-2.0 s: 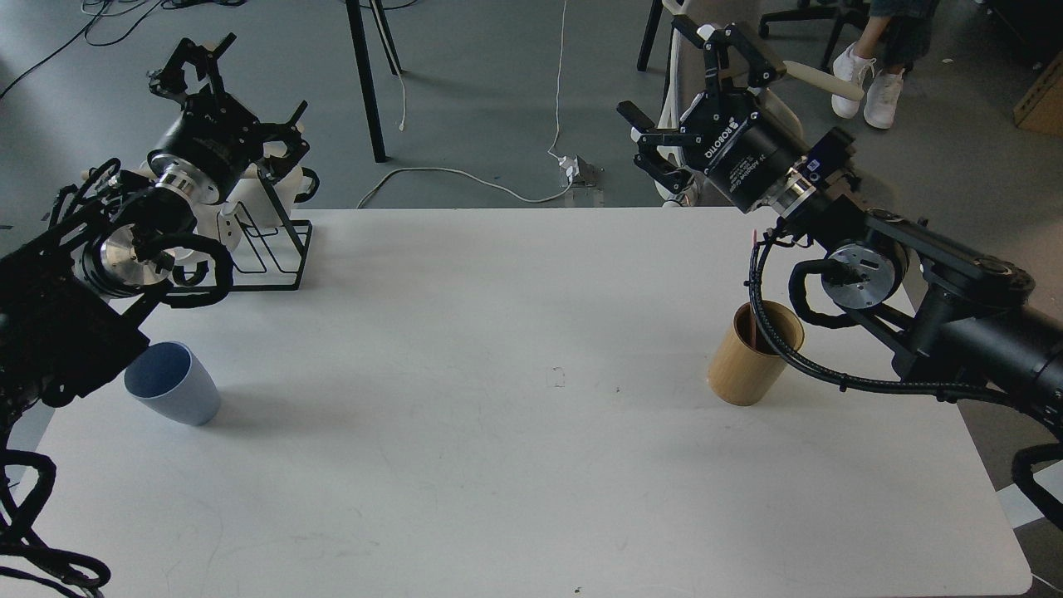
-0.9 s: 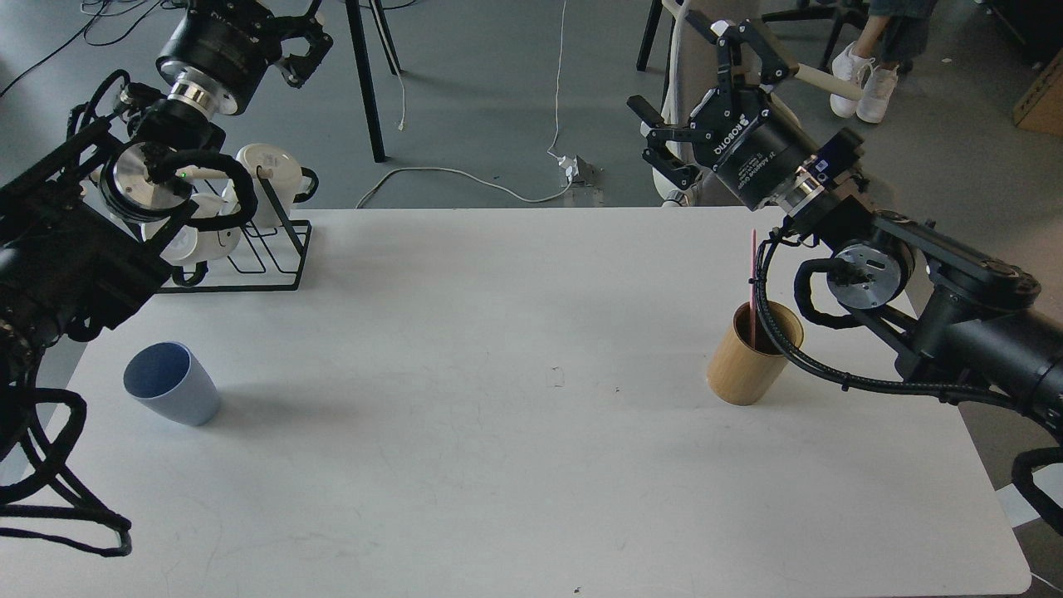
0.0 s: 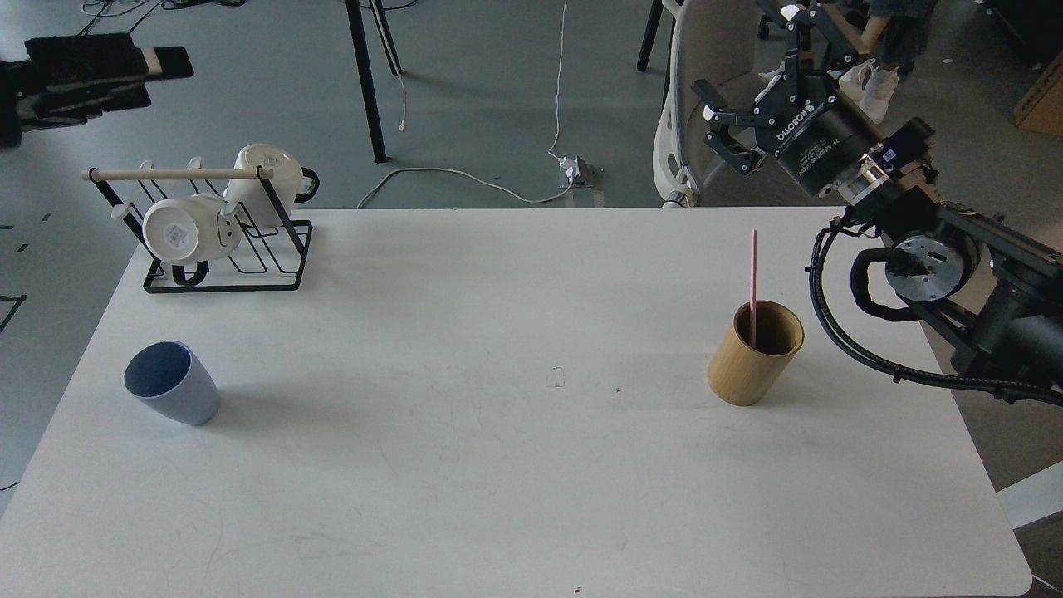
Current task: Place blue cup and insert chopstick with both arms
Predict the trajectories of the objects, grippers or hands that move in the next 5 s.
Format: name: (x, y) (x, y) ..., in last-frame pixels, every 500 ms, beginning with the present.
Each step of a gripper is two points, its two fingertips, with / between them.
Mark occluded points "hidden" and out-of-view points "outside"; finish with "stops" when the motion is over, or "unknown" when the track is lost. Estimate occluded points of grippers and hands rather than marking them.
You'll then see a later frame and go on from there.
blue cup: (173, 384) (173, 384) (173, 384) (173, 384) (173, 384) (173, 384) (214, 372) (333, 323) (489, 349) (514, 364) (523, 367)
robot's left gripper: (179, 96)/(131, 115) (151, 291)/(88, 278) (152, 350)/(90, 334) (158, 370)/(111, 359) (148, 373)/(117, 365) (145, 363)/(126, 357) (138, 370)/(138, 370) (335, 296)/(335, 296) (518, 332)/(518, 332) (502, 332)/(502, 332) (508, 330)/(502, 321)
robot's right gripper: outside/(704, 76) (774, 3)/(714, 80) (771, 6)/(712, 83) (770, 13)/(712, 90) (770, 22)/(712, 97) (772, 26)/(714, 100) (772, 34)/(715, 107) (772, 29)/(714, 103) (798, 19)/(736, 92) stops

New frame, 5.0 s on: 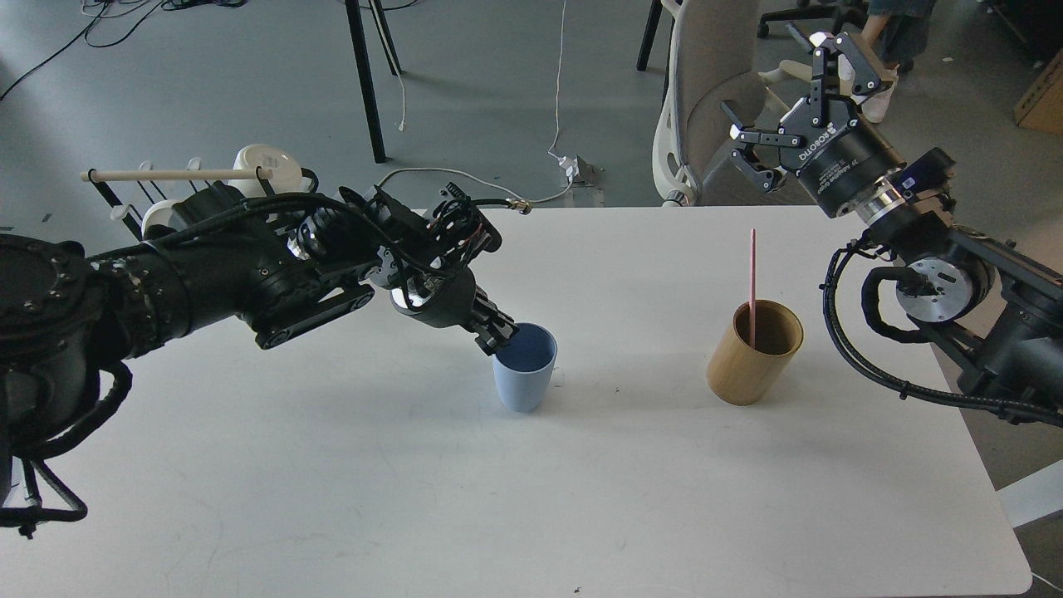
pink chopstick: (752, 306) (752, 306) (752, 306) (752, 306) (752, 306) (752, 306) (752, 306) (752, 303) (705, 232) (650, 150) (539, 219)
robot's left gripper: (508, 330)/(502, 321) (514, 325)/(482, 293) (527, 212)/(489, 221) (452, 70)/(459, 128) (455, 82)/(464, 141) (447, 97)/(456, 154) (438, 92)/(450, 151) (426, 78)/(444, 141) (417, 69)/(439, 135) (381, 128)/(399, 188) (357, 158)/(375, 215)
robot's right gripper: (793, 24)/(732, 96) (801, 16)/(736, 88) outside/(794, 36) (935, 28)/(958, 62) (791, 263)/(835, 261) (722, 255)/(758, 249) (737, 252)/(751, 249) (749, 249)/(749, 249) (799, 178)/(799, 178) (731, 4)/(731, 4) (506, 168)/(506, 168)

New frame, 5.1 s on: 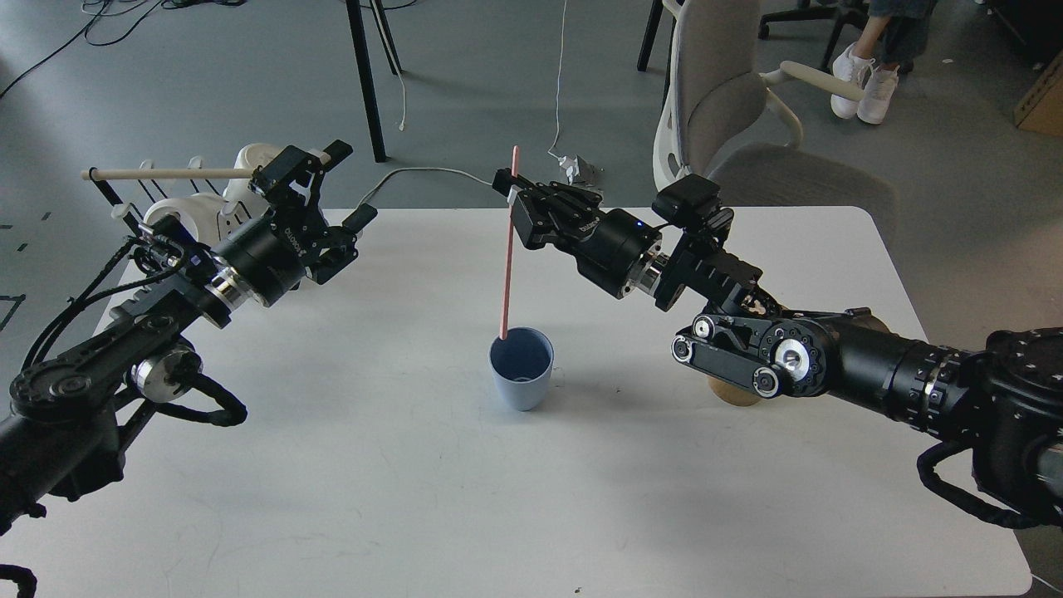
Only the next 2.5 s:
pink chopstick: (510, 244) (512, 267) (510, 282) (507, 302) (505, 319) (505, 319)
robot's left gripper: (357, 159)/(376, 216) (356, 158)/(375, 215) (356, 158)/(374, 216) (356, 158)/(374, 216) (357, 150)/(376, 208) (308, 69)/(345, 135)
robot's right gripper: (502, 173)/(502, 173) (498, 202)/(498, 202) (499, 225)/(499, 225) (489, 235)/(506, 226) (483, 198)/(528, 182) (711, 11)/(720, 63)

